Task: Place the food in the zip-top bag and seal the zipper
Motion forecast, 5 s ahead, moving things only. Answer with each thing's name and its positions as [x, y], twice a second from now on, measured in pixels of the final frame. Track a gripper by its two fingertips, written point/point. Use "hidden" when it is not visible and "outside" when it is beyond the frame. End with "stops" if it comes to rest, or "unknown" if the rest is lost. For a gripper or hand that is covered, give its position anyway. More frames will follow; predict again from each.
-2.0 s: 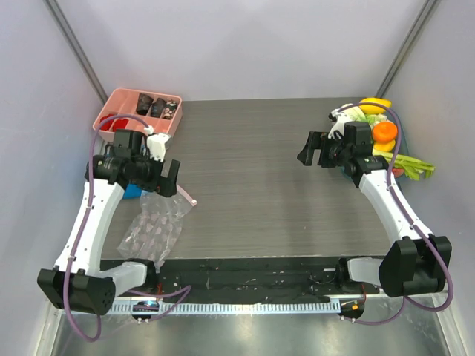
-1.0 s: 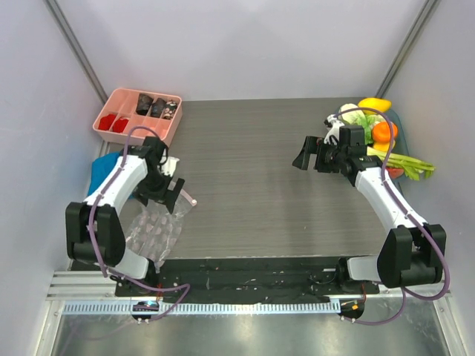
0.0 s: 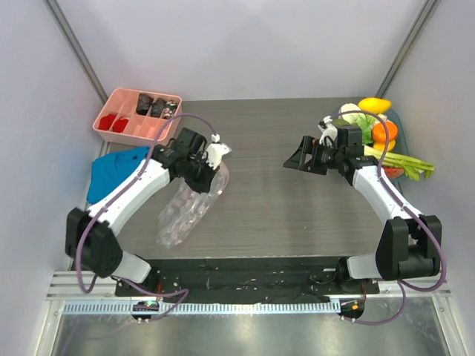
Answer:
clear zip-top bag: [193, 203] [215, 189] [222, 192] [225, 182] [234, 162] [236, 154] [234, 154] [235, 151] [230, 131] [235, 162] [232, 167]
left gripper: [208, 192]/[202, 192] [210, 197]/[205, 196] [216, 201]/[212, 200] [222, 180]/[215, 180] [235, 127]/[221, 129] [248, 113]/[234, 115] [239, 127]/[235, 127] [220, 148]/[217, 147] [222, 136]/[219, 135] [237, 158]/[234, 157] [241, 161]/[238, 160]
right gripper: [284, 165]/[301, 170] [266, 166]/[276, 171] [257, 170]/[261, 173] [256, 166]/[258, 168] [256, 152]/[257, 154] [253, 147]/[255, 149] [258, 147]/[260, 149] [272, 145]/[274, 147] [269, 129]/[270, 131] [285, 151]/[305, 150] [356, 147]/[375, 149]

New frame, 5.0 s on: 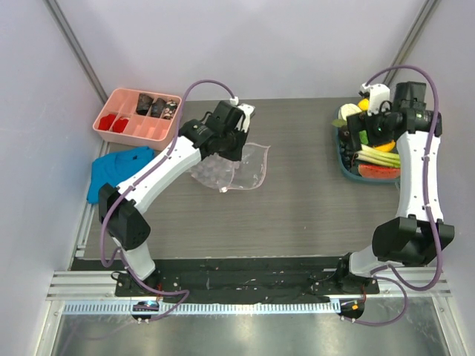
clear zip-top bag: [232, 167] [234, 164] [234, 163] [232, 162] [232, 161] [232, 161] [232, 162] [232, 162] [227, 157] [228, 150] [222, 148]
celery stalk: [394, 159] [394, 159] [394, 159] [394, 159] [396, 156] [402, 150] [410, 140] [415, 121] [326, 128] [312, 136] [302, 141]
dark purple round fruit: [347, 133] [347, 133] [347, 133] [347, 133] [347, 135] [348, 138] [349, 140] [349, 148] hidden hidden hidden
left gripper: [240, 161]/[237, 160] [243, 159]/[240, 159] [243, 158]/[240, 158] [242, 157]/[239, 157] [241, 156]/[238, 156] [241, 157]/[238, 157] [241, 157]/[238, 157] [241, 157]/[238, 157] [239, 150]/[236, 150] [240, 145]/[237, 145] [239, 140]/[236, 140]
right gripper: [352, 148]/[370, 146] [385, 149]/[405, 169] [385, 158]/[400, 168] [387, 154]/[392, 166] [389, 151]/[390, 164] [394, 145]/[394, 157] [401, 136]/[402, 147] [408, 116]/[408, 128] [318, 122]/[320, 135] [303, 132]/[306, 144] [295, 137]/[297, 148]

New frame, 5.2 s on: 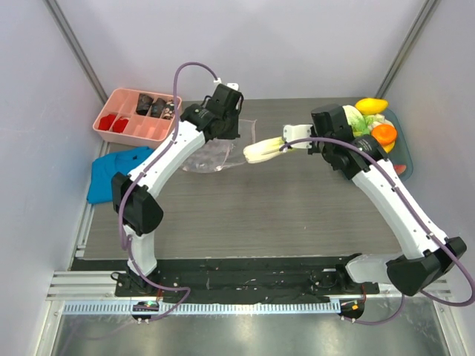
clear zip-top bag: [220, 148] [218, 150] [217, 154] [221, 157] [230, 160] [232, 153] [237, 166] [245, 188] [243, 182] [246, 178] [248, 176]
celery stalk: [298, 142] [288, 138] [285, 147] [273, 147] [254, 162] [239, 163] [240, 172] [251, 188] [249, 185] [251, 180] [252, 178]
left gripper: [239, 138]/[236, 139] [237, 139]/[234, 139] [239, 139]/[236, 141] [250, 140]/[247, 141] [263, 138]/[261, 140] [275, 140]/[273, 142] [275, 149]/[273, 151] [272, 157]/[270, 159] [268, 158]/[266, 160] [267, 152]/[266, 154] [267, 150]/[266, 152]
right gripper: [292, 139]/[295, 150] [273, 135]/[275, 147] [266, 144]/[268, 156] [258, 145]/[260, 157] [252, 158]/[254, 170] [265, 158]/[266, 167] [265, 164]/[267, 175] [268, 168]/[270, 184] [285, 162]/[281, 182] [298, 162]/[296, 178] [284, 171]/[293, 183]

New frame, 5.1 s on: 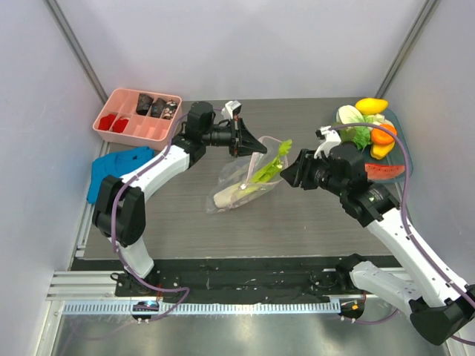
clear zip-top bag: [248, 176] [249, 175] [254, 170] [256, 175] [257, 182] [248, 178] [243, 173] stops
celery stalk: [252, 178] [253, 178] [259, 176] [259, 181] [259, 188] [249, 182] [243, 178] stops
orange: [384, 135] [384, 135] [384, 135] [384, 135] [384, 135] [384, 135] [384, 135] [384, 135] [384, 135] [386, 132] [368, 115]
left gripper: [267, 150]/[266, 152] [262, 146]/[260, 149] [252, 142]/[250, 144] [250, 148]/[247, 149] [246, 154]/[243, 156] [247, 149]/[244, 151] [246, 144]/[243, 145] stops
right gripper: [281, 174]/[292, 184] [279, 172]/[285, 178] [278, 168]/[279, 171] [273, 161]/[274, 164] [273, 159]/[275, 162] [288, 154]/[304, 162] [324, 138]/[347, 146] [364, 128]/[385, 132] [374, 134]/[394, 140] [374, 134]/[394, 140] [355, 121]/[375, 115]

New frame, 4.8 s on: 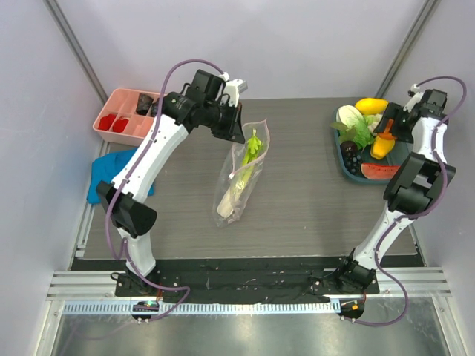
orange: [388, 130] [342, 95] [273, 127] [256, 145] [251, 165] [230, 187] [228, 190] stops
bunch of dark grapes: [353, 161] [353, 161] hidden hidden hidden [353, 161] [353, 161] [353, 161] [354, 159] [356, 154] [317, 103]
right gripper: [376, 132]/[395, 138] [328, 106]/[349, 85] [265, 145]/[286, 121] [249, 161]/[263, 140] [252, 169]/[263, 149] [311, 126]/[333, 128] [347, 133]/[367, 134] [355, 151]/[370, 151] [358, 156]/[366, 157] [365, 147]/[369, 149] [322, 97]/[325, 101]

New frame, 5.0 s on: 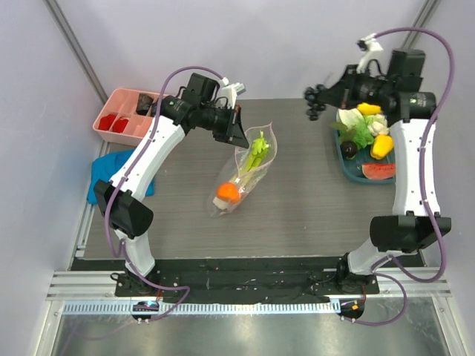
clear zip-top bag: [244, 170] [243, 171] [239, 172] [237, 175] [237, 175] [237, 175] [237, 175] [237, 175] [237, 175] [235, 174] [229, 171]
celery stalk: [243, 171] [241, 171] [236, 172] [232, 176] [232, 176] [232, 176] [232, 176] [232, 176] [232, 176] [229, 174] [222, 172]
orange: [229, 193] [228, 194] [225, 194] [219, 195] stops
bunch of dark grapes: [315, 101] [258, 145] [253, 161] [240, 185] [240, 185] [240, 185] [240, 185] [240, 185] [240, 185] [238, 183] [235, 179]
watermelon slice: [383, 171] [383, 171] [383, 171] [383, 171] [383, 171] [383, 171] [383, 171] [377, 160] [352, 111] [283, 108] [253, 126]
left gripper: [249, 146]/[246, 148] [248, 146]/[245, 148] [247, 145]/[244, 147] [247, 147]/[244, 148] [247, 147]/[244, 148] [247, 147]/[244, 148] [247, 147]/[244, 148] [247, 147]/[244, 148] [246, 147]/[243, 148] [245, 142]/[242, 144] [237, 136]/[235, 138]
right gripper: [321, 95]/[323, 99] [263, 140]/[266, 143] [255, 156]/[279, 160] [335, 134]/[359, 134] [373, 168]/[390, 158] [363, 166]/[378, 159] [364, 168]/[370, 162] [361, 154]/[367, 151] [353, 96]/[358, 101] [296, 97]/[300, 103] [265, 115]/[269, 122]

